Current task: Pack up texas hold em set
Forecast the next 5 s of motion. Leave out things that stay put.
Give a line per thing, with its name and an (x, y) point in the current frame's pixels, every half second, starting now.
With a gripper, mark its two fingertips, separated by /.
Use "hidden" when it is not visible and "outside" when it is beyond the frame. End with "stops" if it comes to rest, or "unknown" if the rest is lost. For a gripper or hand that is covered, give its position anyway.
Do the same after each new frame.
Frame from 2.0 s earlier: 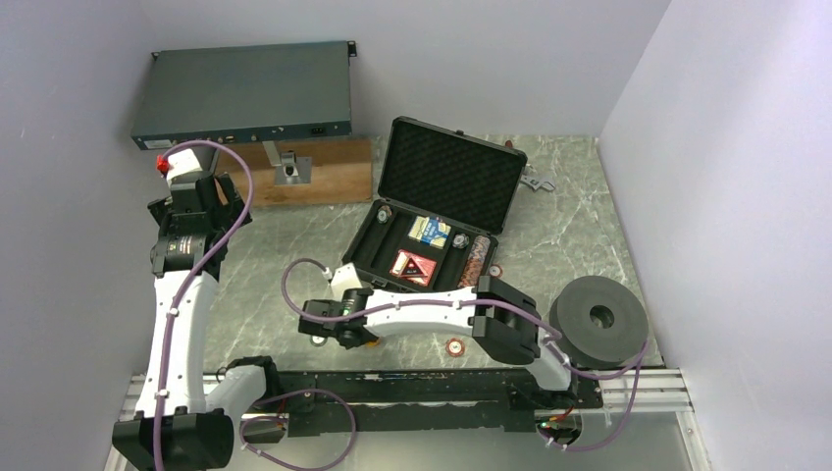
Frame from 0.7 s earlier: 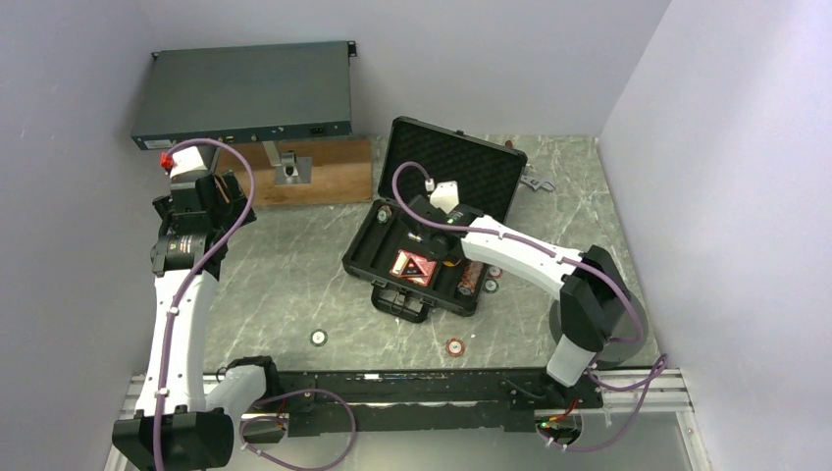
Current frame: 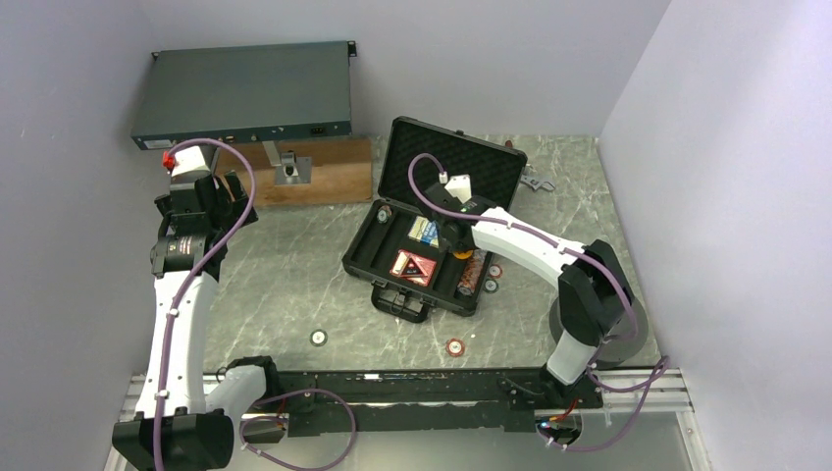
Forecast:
robot's right gripper: (454, 244)/(472, 242) (451, 244)/(469, 242) (444, 240)/(462, 238) (448, 250)/(466, 247) (445, 252)/(471, 248) (444, 243)/(472, 240) (443, 300)/(471, 293) (445, 337)/(472, 331) (444, 347)/(468, 343) (442, 346)/(460, 343) (435, 347)/(450, 344)

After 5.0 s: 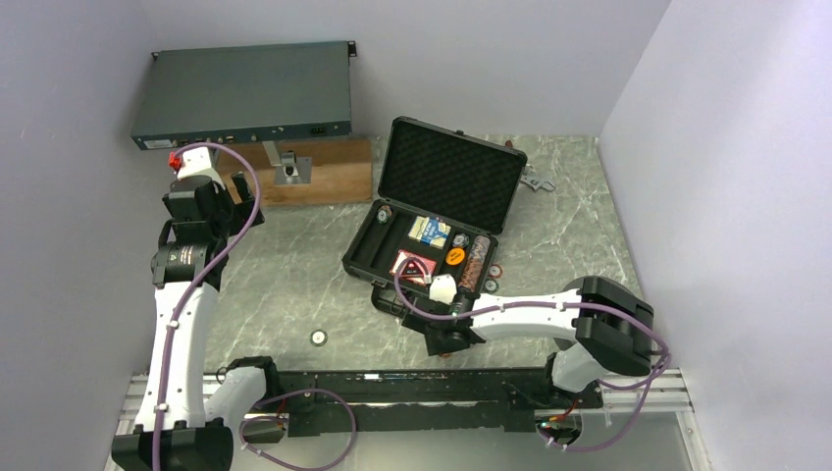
red poker chip: (446, 349) (442, 345) hidden hidden hidden (459, 267) (454, 270) (450, 272) stops
robot's left gripper: (209, 218)/(251, 205) (208, 218)/(250, 204) (208, 218)/(250, 204) (208, 218)/(250, 204) (209, 217)/(251, 204) (209, 217)/(251, 204) (211, 217)/(253, 204) (211, 215)/(253, 202) (211, 215)/(253, 202) (220, 218)/(261, 206) (280, 269)/(318, 264)
robot's right gripper: (435, 347)/(451, 344) (434, 347)/(450, 343) (425, 324)/(440, 320) (444, 280)/(460, 278) (454, 264)/(469, 262) (448, 261)/(463, 259) (447, 267)/(461, 264) (443, 267)/(457, 264) (437, 265)/(462, 260) (435, 255)/(461, 250) (438, 256)/(465, 251)

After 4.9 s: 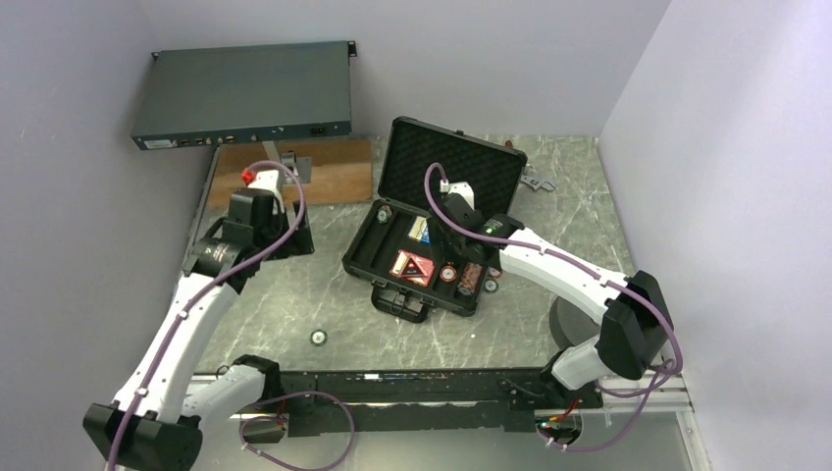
robot's left gripper: (270, 244)/(310, 239) (296, 308)/(332, 301) (300, 345)/(330, 334) (303, 343)/(325, 335) (306, 341)/(328, 335) (315, 338)/(327, 336) (318, 336)/(329, 333) (314, 330)/(339, 325) (315, 335)/(340, 331) (323, 332)/(344, 329) (323, 334)/(342, 330)
robot's right gripper: (438, 255)/(465, 250) (445, 257)/(476, 253) (458, 259)/(490, 257) stops

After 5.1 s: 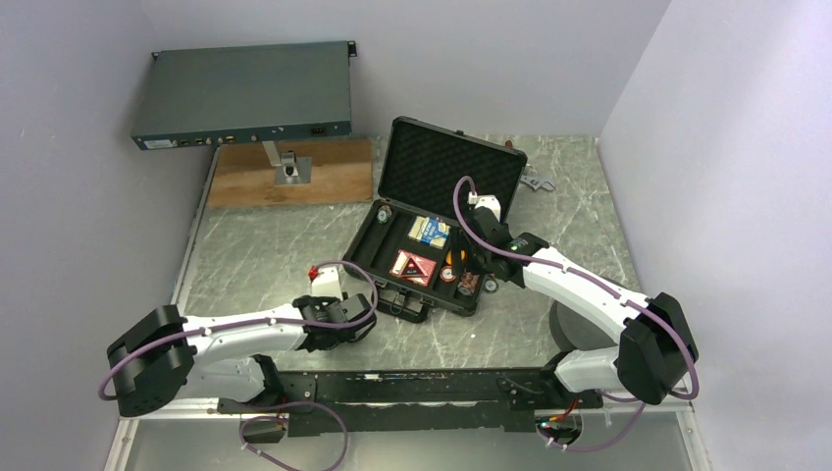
green and white poker chip: hidden hidden (424, 338) (486, 343) (549, 347) stops
robot's left gripper: (324, 334)/(342, 330) (333, 331)/(346, 329) (331, 335)/(345, 334) (340, 321)/(351, 321) (356, 306)/(380, 311) (338, 264)/(370, 273) (307, 270)/(339, 280) stops
robot's right gripper: (457, 263)/(488, 260) (457, 263)/(488, 260) (456, 263)/(488, 260) (456, 263)/(488, 260) (458, 263)/(490, 261) (500, 279)/(533, 303) (535, 314)/(555, 348) (535, 330)/(546, 350) (532, 314)/(546, 333) (536, 303)/(550, 321) (538, 323)/(549, 339)

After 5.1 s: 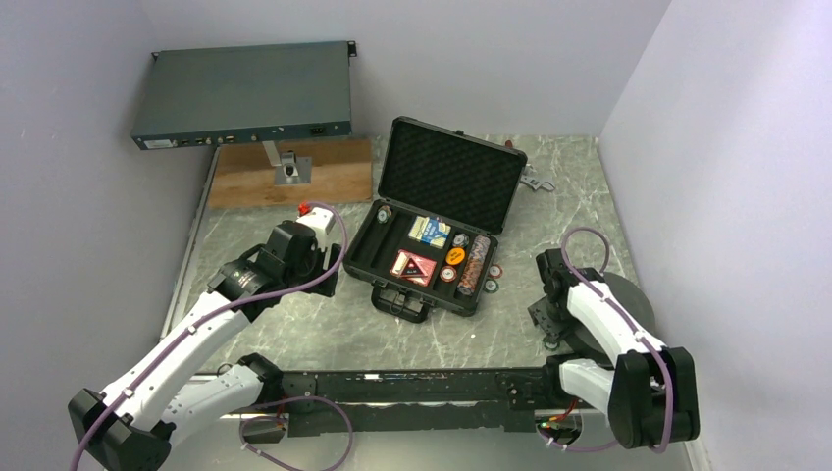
green and white poker chip: (551, 342) (531, 320) (507, 296) stops
robot's right gripper: (538, 324)/(549, 339) (515, 301)/(528, 314) (493, 275)/(506, 285) (497, 266)/(517, 277) (493, 285)/(521, 295) (498, 294)/(521, 301) (499, 290)/(518, 296) (501, 290)/(515, 294) (504, 290)/(517, 294) (498, 286)/(519, 292) (490, 294)/(513, 299)

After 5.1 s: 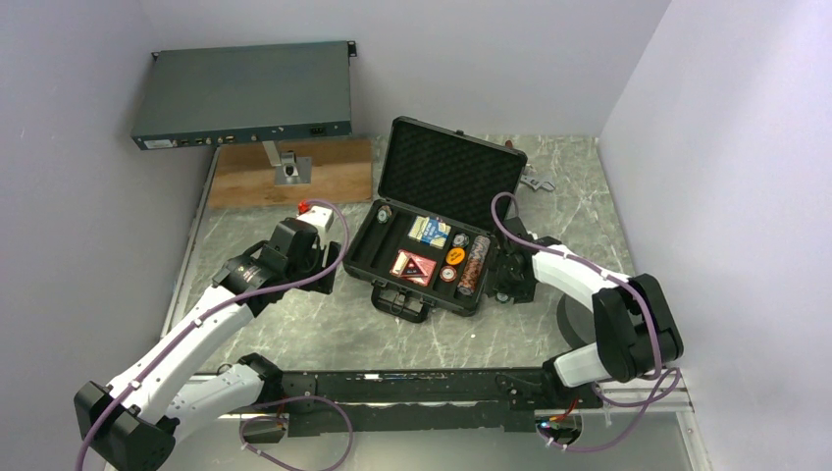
robot's right gripper: (490, 294)/(513, 300) (494, 293)/(509, 296) (494, 293)/(508, 296) (501, 291)/(513, 293) (491, 280)/(518, 287) (492, 292)/(512, 297) (495, 292)/(509, 296) (502, 281)/(515, 285) (491, 252)/(498, 254) (493, 275)/(519, 282) (474, 241)/(510, 247)

